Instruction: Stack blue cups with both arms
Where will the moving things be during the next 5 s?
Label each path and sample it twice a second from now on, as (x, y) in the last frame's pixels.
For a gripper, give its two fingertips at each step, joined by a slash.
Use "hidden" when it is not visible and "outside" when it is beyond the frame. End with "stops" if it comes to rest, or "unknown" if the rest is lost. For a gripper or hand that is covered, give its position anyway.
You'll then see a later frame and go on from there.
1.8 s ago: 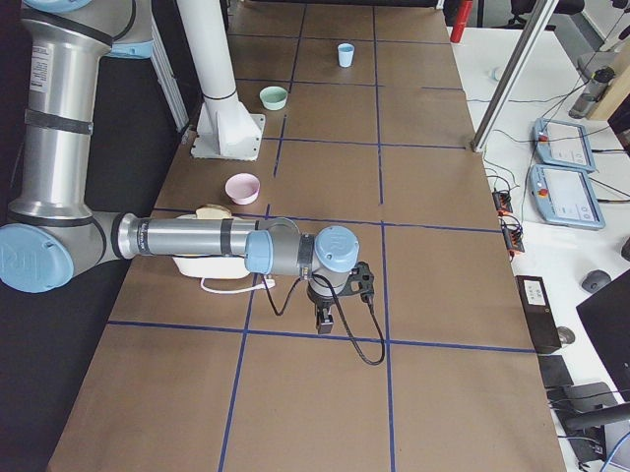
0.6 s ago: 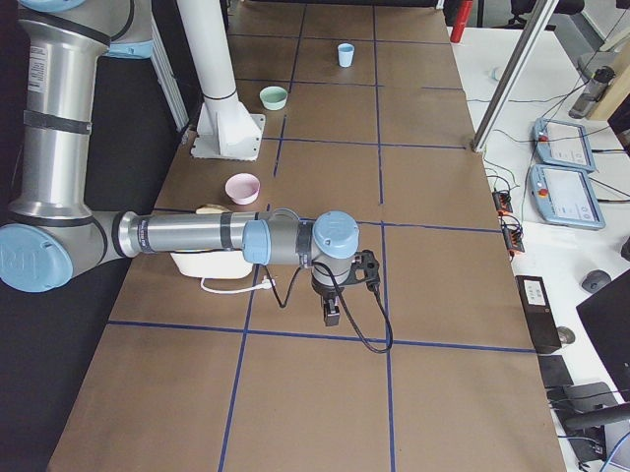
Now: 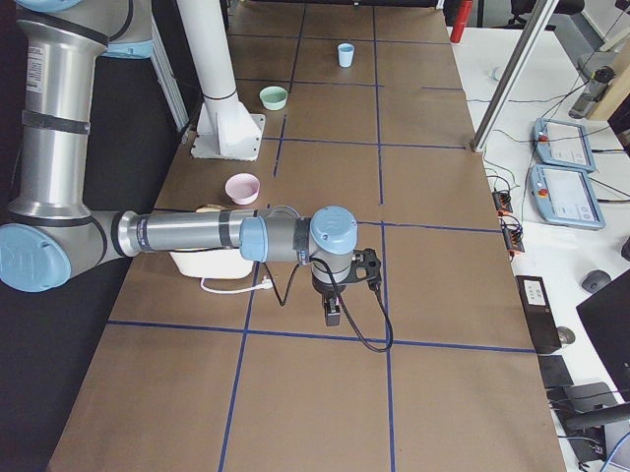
light blue cup: (345, 55) (345, 55) (345, 55) (346, 56) (347, 57) (352, 64) (362, 87) (356, 104) (350, 118) (345, 131) (345, 131)
robot's left gripper: (357, 3)/(355, 12) (351, 31)/(351, 40) (346, 42)/(345, 51) (344, 50)/(343, 56) (344, 55)/(344, 55) (353, 62)/(353, 62) (361, 85)/(361, 86) (349, 120)/(349, 121) (345, 128)/(345, 128) (345, 125)/(345, 130) (352, 93)/(350, 104)

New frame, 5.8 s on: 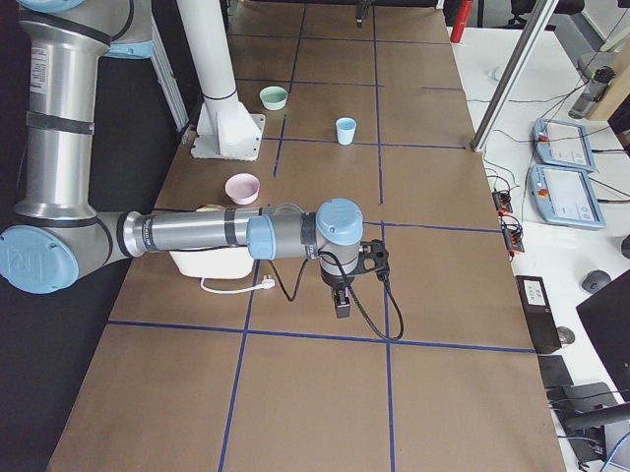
light blue cup: hidden (335, 261) (335, 261) (335, 261) (335, 261) (337, 256) (346, 239) (355, 223) (366, 169) (363, 139) (353, 123)
robot's left gripper: (363, 19)/(358, 27) outside/(344, 1) outside stops
robot's right gripper: (335, 278)/(341, 311) (345, 259)/(348, 290) (339, 251)/(342, 279) (337, 254)/(340, 281) (338, 258)/(341, 284) (335, 263)/(338, 285) (338, 270)/(338, 271) (350, 240)/(351, 241) (369, 175)/(369, 176) (361, 129)/(361, 130) (347, 118)/(347, 119)

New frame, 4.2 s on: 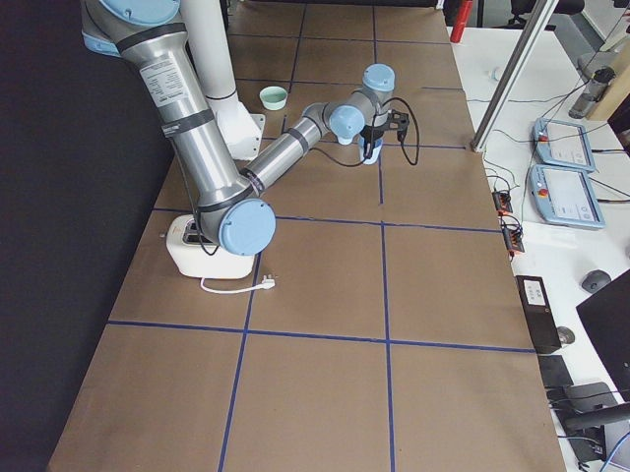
light blue cup: (370, 149) (360, 134) (350, 119) (345, 114) (345, 119) (345, 124) stops
robot's right gripper: (368, 157)/(367, 158) (357, 122)/(357, 122) (345, 119)/(344, 119) (343, 121)/(343, 122) (353, 112)/(347, 126) (383, 136)/(380, 156) (393, 199)/(398, 224) (351, 258)/(358, 289) (316, 277)/(319, 309) (315, 281)/(318, 314) (317, 281)/(320, 314)

